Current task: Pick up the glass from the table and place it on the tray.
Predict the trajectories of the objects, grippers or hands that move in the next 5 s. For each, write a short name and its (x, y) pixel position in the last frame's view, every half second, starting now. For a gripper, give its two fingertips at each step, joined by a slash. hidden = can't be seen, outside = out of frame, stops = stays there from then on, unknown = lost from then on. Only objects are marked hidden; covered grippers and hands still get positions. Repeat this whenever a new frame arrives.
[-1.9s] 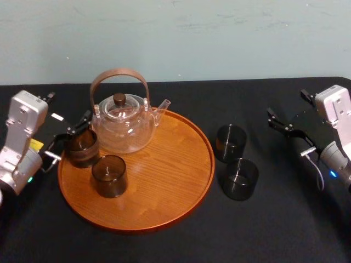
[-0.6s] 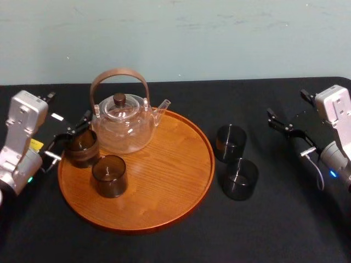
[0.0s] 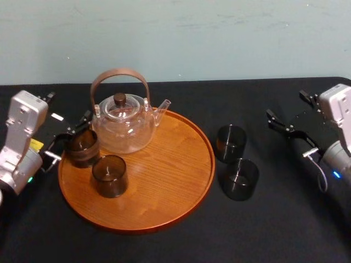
robot's right gripper: (270, 107)/(301, 91) (266, 122)/(297, 102) (250, 153)/(278, 130) (235, 171)/(260, 146) (235, 175)/(260, 150) (239, 180)/(263, 157) (239, 186)/(263, 163) (234, 186)/(257, 165) (226, 185)/(248, 164) (223, 186)/(245, 165) (224, 185)/(244, 166)

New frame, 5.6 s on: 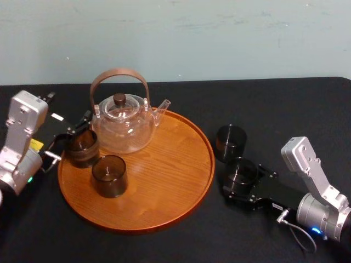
smoky glass cup: (240, 178) (225, 181) (186, 198) (176, 190) (168, 183) (167, 184) (167, 185) (166, 189) stops
robot's right gripper: (224, 184)/(244, 166) (211, 190)/(229, 168) (172, 211)/(188, 183) (155, 203)/(171, 175) (154, 193)/(170, 167) (153, 194)/(169, 170) (153, 196)/(169, 171) (153, 197)/(171, 170) (154, 195)/(171, 166) (167, 197)/(185, 166) (199, 212)/(217, 183)

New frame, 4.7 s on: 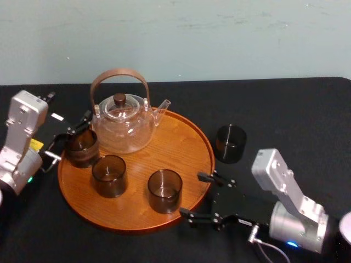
smoky glass cup: (230, 144) (230, 144) (230, 144) (229, 143) (229, 142) (229, 142) (230, 141) (229, 140) (227, 139) (221, 138) (207, 137)
robot's right gripper: (179, 205)/(197, 174) (211, 211)/(229, 184) (226, 180)/(248, 160) (224, 157)/(246, 140) (226, 155)/(247, 139) (222, 148)/(243, 133) (216, 144)/(237, 129) (210, 144)/(230, 128) (211, 143)/(230, 129) (212, 140)/(231, 126) (201, 140)/(219, 123)

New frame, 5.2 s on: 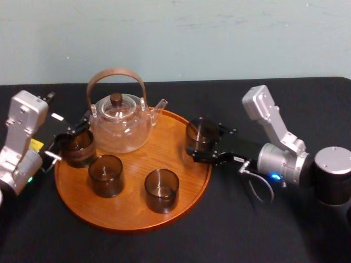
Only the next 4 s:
smoky glass cup: (201, 137) (194, 142) (186, 146) (178, 151) stops
robot's right gripper: (185, 145)/(203, 126) (166, 149)/(183, 130) (165, 156)/(182, 137) (165, 158)/(182, 138) (166, 151)/(184, 129) (168, 152)/(187, 127) (200, 148)/(220, 125) (228, 143)/(250, 124) (229, 142)/(252, 125)

